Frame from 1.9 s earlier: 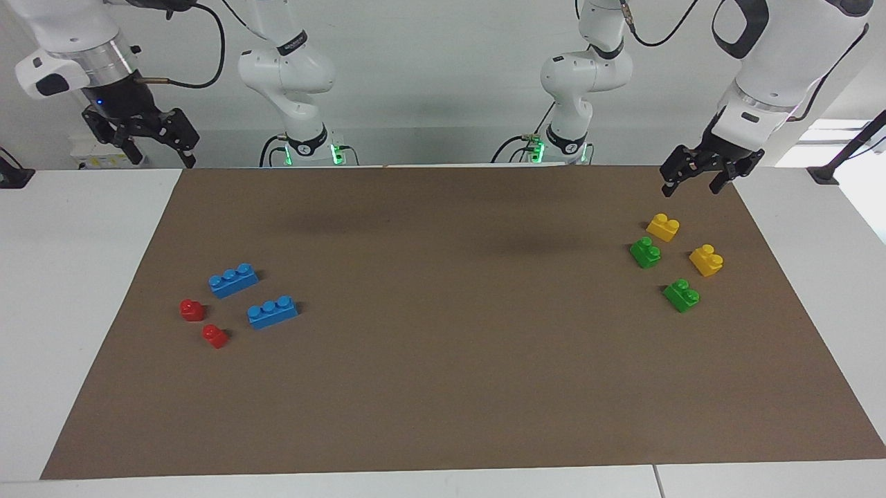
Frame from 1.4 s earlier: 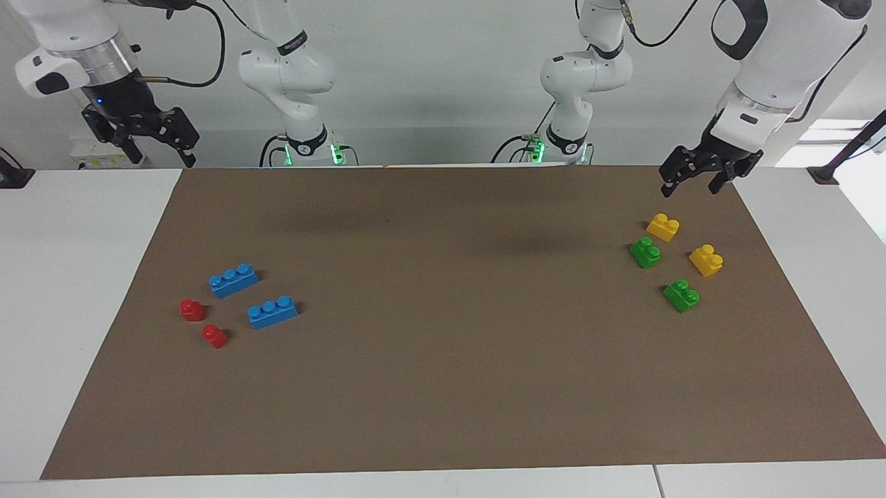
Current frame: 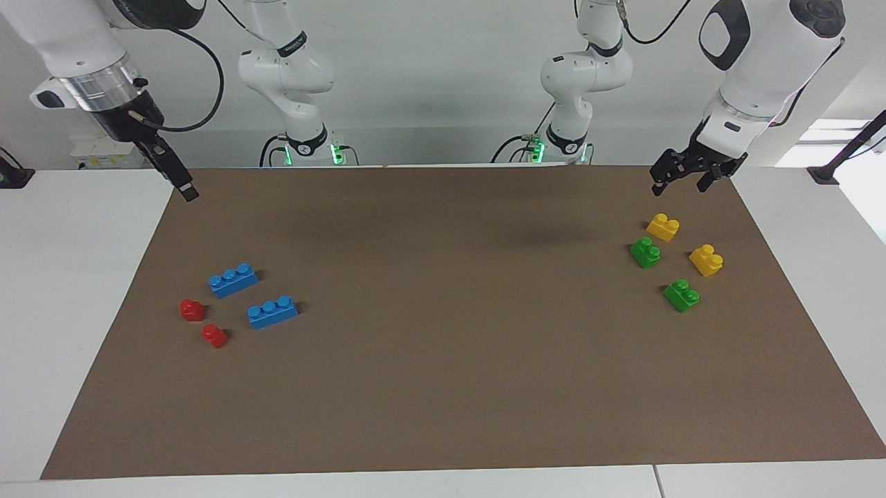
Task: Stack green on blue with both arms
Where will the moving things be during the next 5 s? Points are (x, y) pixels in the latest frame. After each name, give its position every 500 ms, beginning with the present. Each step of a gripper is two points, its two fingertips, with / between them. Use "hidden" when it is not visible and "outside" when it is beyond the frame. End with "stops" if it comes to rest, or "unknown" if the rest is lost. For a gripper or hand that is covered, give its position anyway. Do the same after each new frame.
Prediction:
robot's left gripper: (659, 192)/(700, 188) (669, 195)/(709, 188) (667, 219)/(700, 206) (669, 256)/(697, 241) (674, 278)/(699, 262) (679, 289)/(704, 273) (677, 298)/(700, 284) (674, 301)/(696, 286) (675, 300)/(693, 288) stops
robot's right gripper: (171, 177)/(191, 197) (199, 205)/(198, 233) (217, 240)/(220, 273) (231, 264)/(235, 299) (240, 276)/(245, 310) (247, 290)/(252, 324) (255, 304)/(260, 337) (258, 306)/(259, 337) (252, 309)/(252, 334) (256, 308)/(257, 335) (262, 318)/(262, 331)

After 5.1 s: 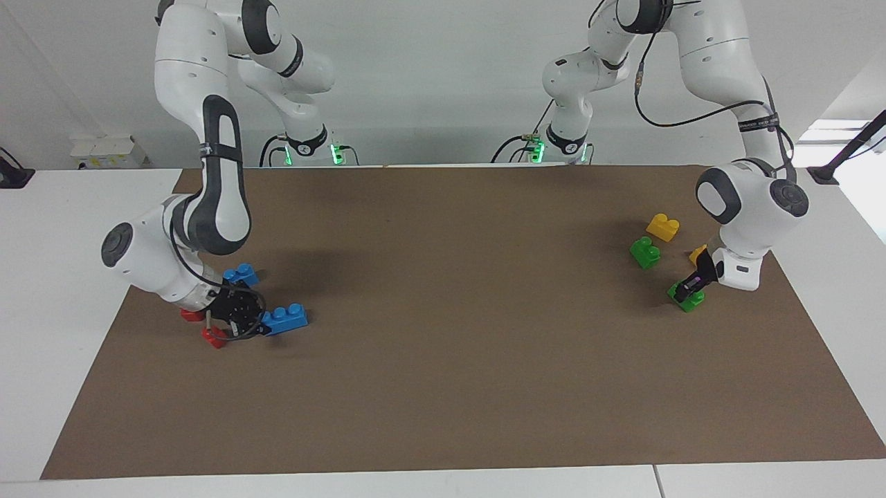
long blue brick: (284, 320) (344, 312) (430, 293) (465, 288) (458, 293) stops
green brick: (687, 295) (695, 294) (685, 291) (643, 281) (575, 266) (512, 257) (487, 258) (474, 266) (466, 272) stops
robot's left gripper: (681, 299)/(690, 293) (695, 299)/(701, 292) (697, 299)/(698, 289) (646, 290)/(645, 278) (572, 277)/(569, 265) (505, 264)/(503, 253) (483, 269)/(481, 258) (470, 278)/(468, 267) (463, 278)/(462, 267) (465, 283)/(463, 272) (465, 286)/(463, 275)
robot's right gripper: (267, 320)/(268, 332) (326, 312)/(326, 326) (421, 286)/(421, 299) (451, 285)/(450, 298) (445, 286)/(444, 299) stops

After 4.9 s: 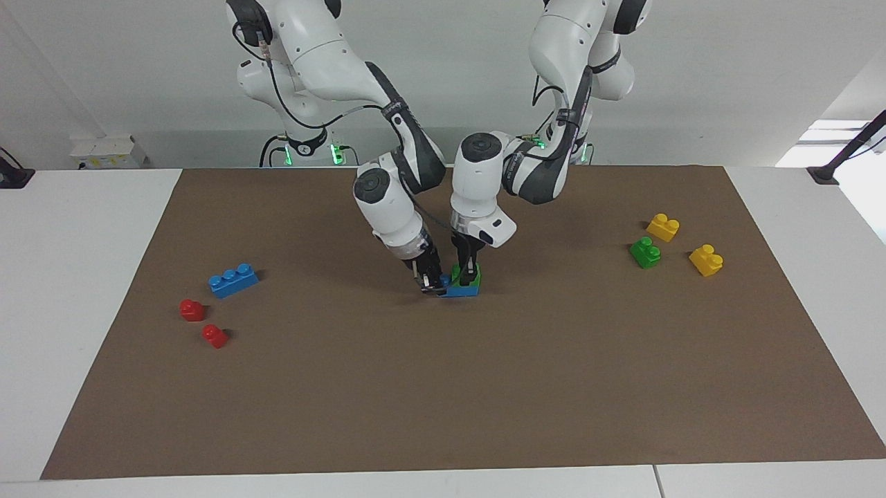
robot's left gripper: (465, 286)/(463, 275) (479, 298)/(474, 274) (492, 287)/(489, 258) (566, 298)/(566, 267) (621, 288)/(646, 265) (655, 264)/(697, 254) (665, 218)/(710, 211) (659, 200)/(706, 196) (652, 199)/(698, 197) stops
robot's right gripper: (443, 283)/(443, 294) (442, 283)/(443, 295) (436, 277)/(437, 305) (402, 264)/(398, 299) (313, 229)/(315, 260) (211, 199)/(234, 215) (181, 180)/(230, 182) (172, 177)/(223, 178) stops

